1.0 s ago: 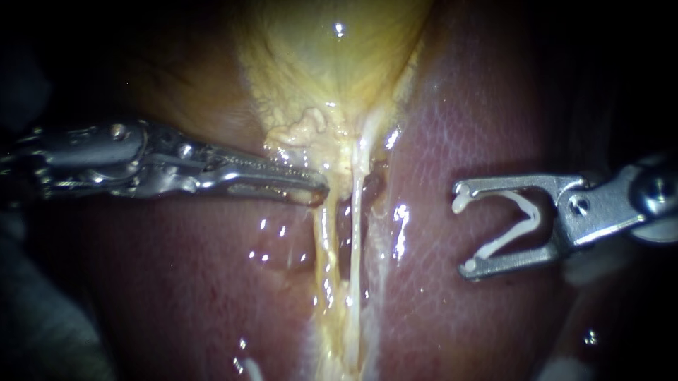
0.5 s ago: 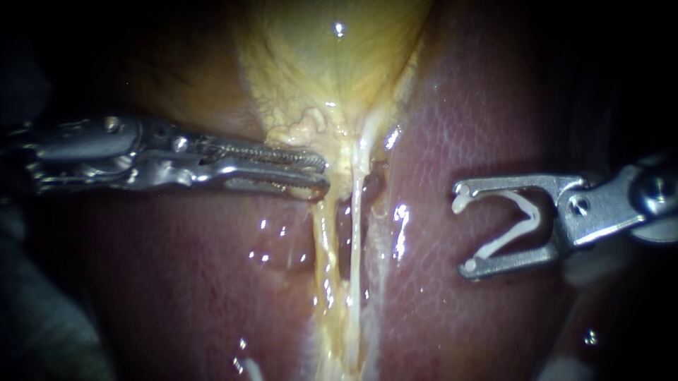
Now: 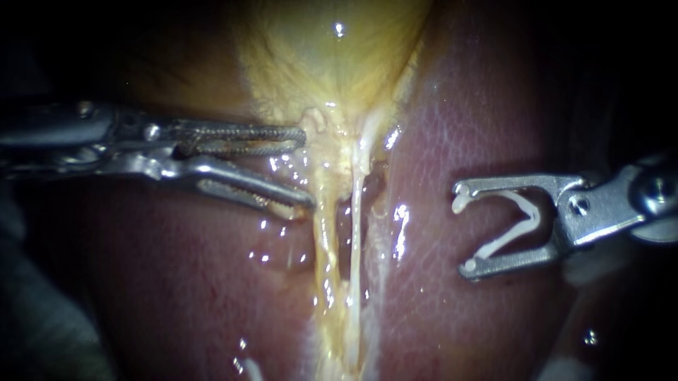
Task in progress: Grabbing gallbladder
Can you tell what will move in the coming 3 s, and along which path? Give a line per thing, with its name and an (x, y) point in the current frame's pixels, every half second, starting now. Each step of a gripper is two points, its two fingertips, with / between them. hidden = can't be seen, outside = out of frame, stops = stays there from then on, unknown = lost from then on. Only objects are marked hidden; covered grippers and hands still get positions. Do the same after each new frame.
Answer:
left gripper: (304, 137)/(314, 205) (292, 97)/(303, 176) (309, 122)/(317, 183) (312, 121)/(318, 181) (303, 113)/(307, 159) (291, 104)/(293, 134) (279, 95)/(280, 108)

